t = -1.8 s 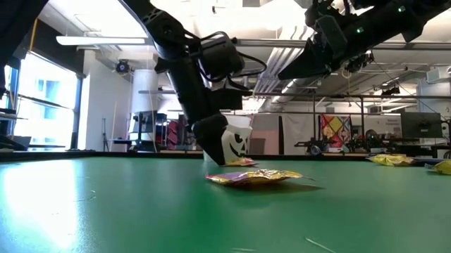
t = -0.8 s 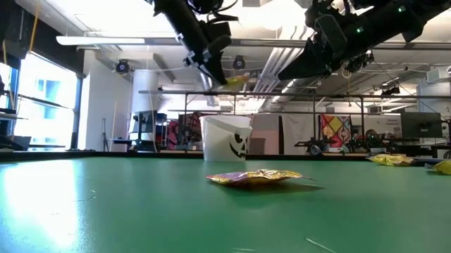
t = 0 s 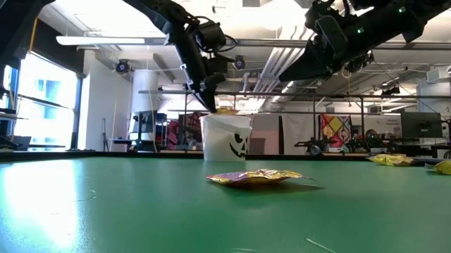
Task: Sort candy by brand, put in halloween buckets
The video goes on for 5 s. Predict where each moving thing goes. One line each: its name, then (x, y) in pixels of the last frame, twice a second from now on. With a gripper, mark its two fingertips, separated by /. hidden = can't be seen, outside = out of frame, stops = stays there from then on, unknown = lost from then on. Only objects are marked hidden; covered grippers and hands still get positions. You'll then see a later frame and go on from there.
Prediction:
yellow candy packet: (391, 160) (391, 160) (391, 160) (391, 160) (391, 160) (383, 157) (342, 140) (302, 123) (254, 107) hidden hidden
robot's left gripper: (214, 112)/(214, 112) (217, 108)/(221, 108) (223, 94)/(227, 93) (211, 77)/(215, 76) (202, 88)/(205, 86) (197, 96)/(198, 94) (195, 98)/(196, 97) (195, 97)/(195, 96) (194, 97)/(195, 96) (194, 98)/(194, 97) (192, 101)/(192, 100)
robot's right gripper: (279, 79)/(279, 79) (281, 83)/(281, 83) (301, 88)/(301, 88) (338, 117)/(338, 117) (363, 131)/(370, 129) (369, 156)/(377, 154) (378, 165)/(379, 165) (317, 137)/(317, 137) (243, 92)/(243, 92) (227, 117)/(227, 117) (219, 113)/(226, 112)

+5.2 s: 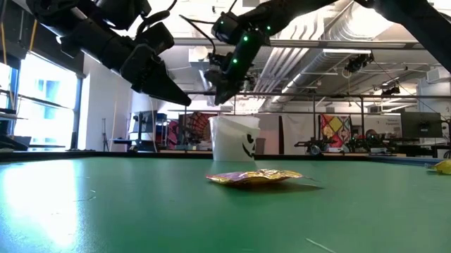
yellow and pink candy packet: (256, 177) (256, 177) (256, 177) (256, 177) (259, 177) (259, 174) (249, 117) (236, 85) hidden hidden hidden
robot's left gripper: (191, 103)/(191, 102) (189, 106)/(188, 105) (191, 95)/(188, 92) (220, 107)/(216, 103) (222, 180)/(211, 183) (220, 181)/(219, 181) (226, 118)/(226, 118) (223, 81)/(223, 81) (215, 106)/(215, 106) (212, 114)/(214, 114) (223, 101)/(228, 102)
robot's right gripper: (216, 104)/(221, 103) (216, 99)/(216, 99) (258, 90)/(258, 90) (296, 120)/(296, 120) (301, 121)/(301, 121) (301, 123)/(301, 123) (302, 123)/(302, 123) (300, 120)/(300, 120) (299, 118)/(299, 118) (298, 118)/(299, 118) (343, 129)/(341, 129)

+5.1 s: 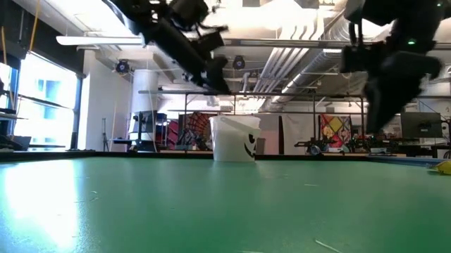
yellow candy packet: (444, 167) (444, 167) (444, 167) (419, 157) (342, 129) (242, 98) hidden hidden hidden hidden hidden
robot's left gripper: (225, 95)/(230, 96) (216, 83)/(219, 83) (197, 79)/(198, 77) (168, 79)/(167, 74) (148, 77)/(147, 73) (148, 73)/(147, 70) (147, 76)/(147, 73) (147, 77)/(147, 75) (147, 78)/(147, 75) (147, 72)/(147, 69) (145, 61)/(144, 58)
robot's right gripper: (366, 132)/(361, 133) (444, 154)/(433, 153) outside/(440, 163) (448, 172)/(446, 172) (290, 101)/(290, 101) (236, 86)/(236, 86) (228, 116)/(228, 116) (222, 117)/(226, 115) (215, 101)/(215, 100) (237, 81)/(237, 81) (290, 68)/(290, 68)

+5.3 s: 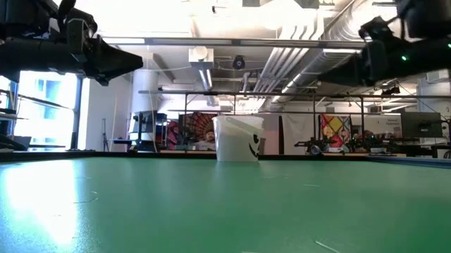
robot's left gripper: (144, 63)/(143, 60) (139, 61)/(138, 57) (128, 58)/(127, 55) (122, 51)/(121, 48) (123, 53)/(121, 51) (124, 72)/(123, 69) (125, 78)/(125, 74) stops
robot's right gripper: (315, 77)/(315, 77) (333, 87)/(333, 87) (344, 76)/(344, 76) (346, 69)/(346, 69) (344, 73)/(344, 73) (345, 81)/(345, 81) (349, 85)/(349, 85) stops

